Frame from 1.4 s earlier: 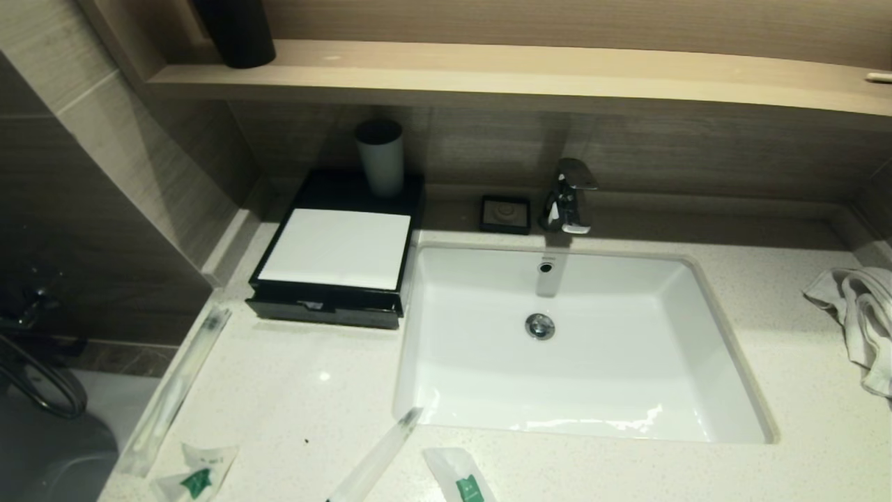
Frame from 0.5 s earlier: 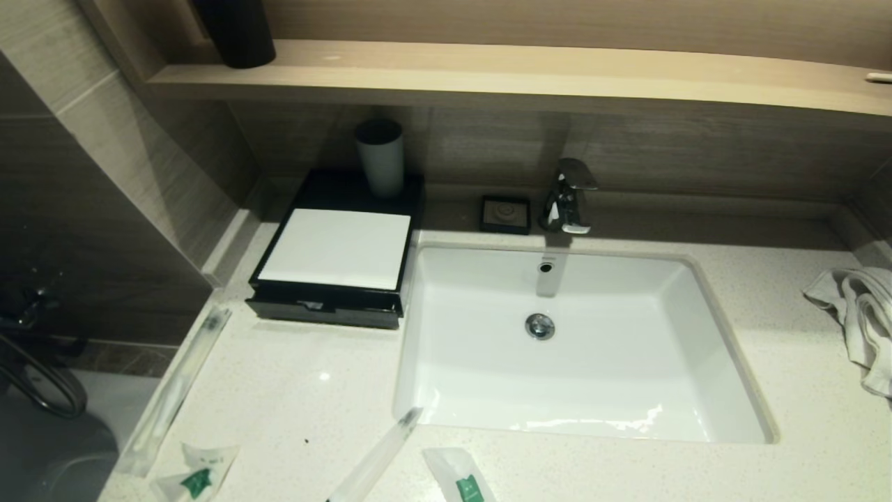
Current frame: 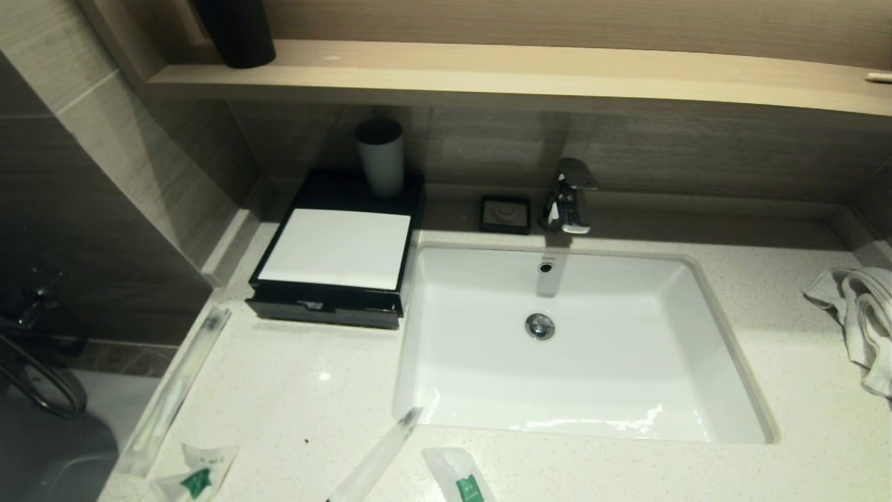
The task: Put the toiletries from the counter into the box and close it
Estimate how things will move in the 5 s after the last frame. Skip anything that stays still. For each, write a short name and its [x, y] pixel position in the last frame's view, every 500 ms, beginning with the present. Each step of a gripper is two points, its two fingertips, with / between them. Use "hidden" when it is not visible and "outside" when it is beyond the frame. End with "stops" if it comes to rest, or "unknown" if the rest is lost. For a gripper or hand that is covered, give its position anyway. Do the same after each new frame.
robot's left gripper: outside outside outside outside outside outside outside outside outside outside [66, 145]/[69, 145]

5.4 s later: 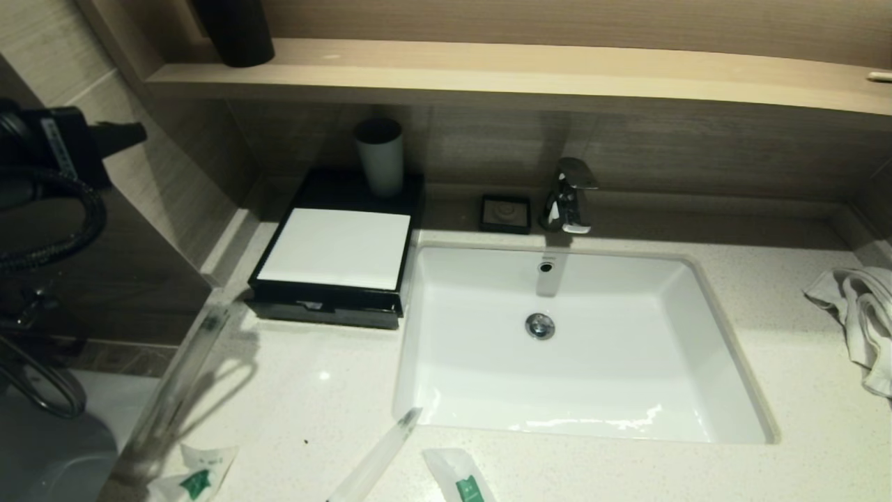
robot's left gripper: [138, 133]/[140, 133] [149, 102]/[152, 102] [160, 78]/[163, 78] [186, 76]/[188, 76] [192, 69]/[195, 69] [196, 69]/[199, 69] [191, 62]/[214, 62] [175, 57]/[240, 56] [183, 54]/[261, 51] [193, 53]/[274, 51] [198, 50]/[279, 47]

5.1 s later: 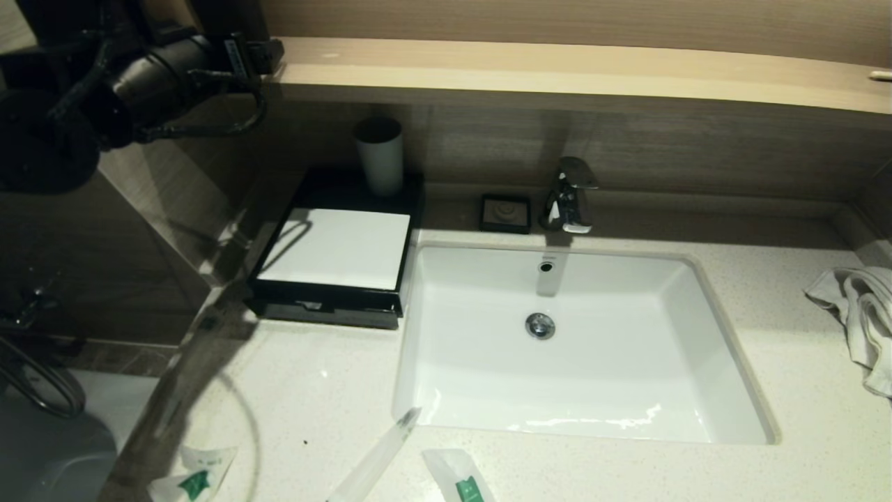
black cup: [233, 20] [233, 20] [233, 20] [233, 20] [233, 20] [233, 20] [234, 18] [229, 13] [220, 8] [211, 3] [188, 1]
robot's left gripper: [198, 50]/[280, 47] [200, 38]/[282, 35] [203, 36]/[285, 35] [205, 32]/[287, 35] [203, 23]/[285, 25] [206, 26]/[287, 28] [202, 23]/[284, 24] [207, 20]/[274, 20] [212, 15]/[264, 15] [204, 13]/[257, 13] [185, 14]/[242, 13]

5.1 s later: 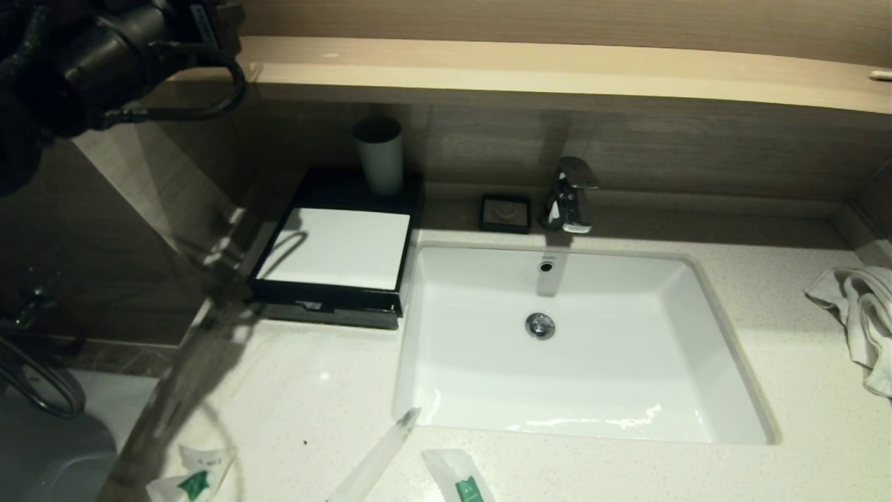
black cup: [181, 0] [150, 34] [141, 134] [162, 205] [199, 227] [226, 230] [244, 218] [257, 204] [266, 195] [274, 183] [284, 175]
robot's left gripper: [181, 15]/[238, 14] [162, 72]/[222, 72] [151, 155]/[212, 156] [168, 220]/[226, 224] [200, 242]/[253, 246] [222, 245]/[271, 248] [237, 231]/[284, 232] [248, 221]/[294, 222] [257, 211]/[301, 212] [266, 198]/[308, 198] [274, 190]/[315, 190]

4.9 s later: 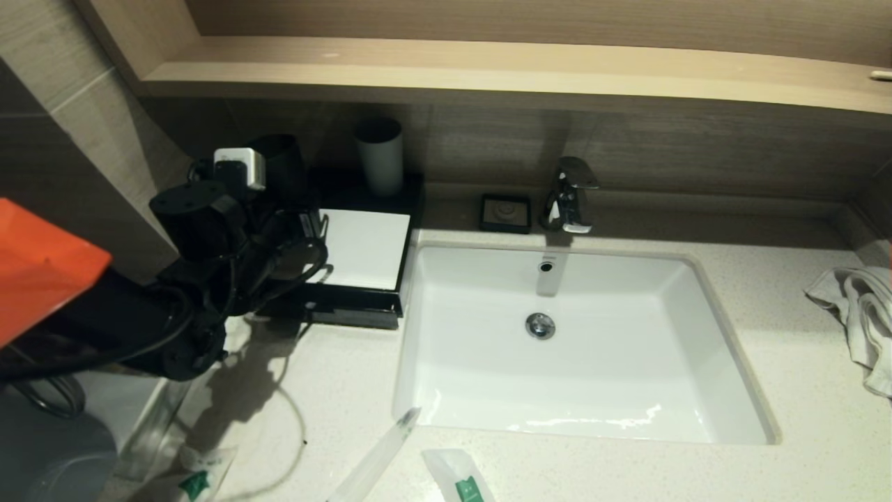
black cup: [283, 176] [289, 170] [296, 163] [302, 159] [307, 155] [311, 154] stops
robot's left gripper: [273, 191]/[315, 191] [280, 184]/[321, 184] [288, 175]/[327, 175] [295, 170]/[334, 170] [299, 169]/[337, 169] [304, 165]/[341, 165] [307, 161]/[344, 161] stops

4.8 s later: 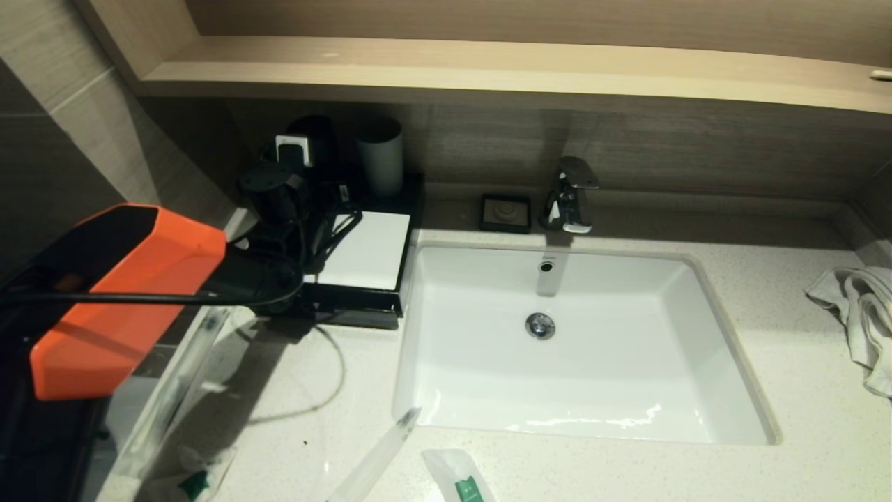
robot's left gripper: [310, 162]/[345, 162] [310, 160]/[346, 161] [302, 157]/[353, 158] [296, 161]/[353, 162] [282, 160]/[345, 162] [272, 182]/[337, 185] [298, 187]/[316, 188] [312, 186]/[313, 186] [314, 179]/[316, 179] stops

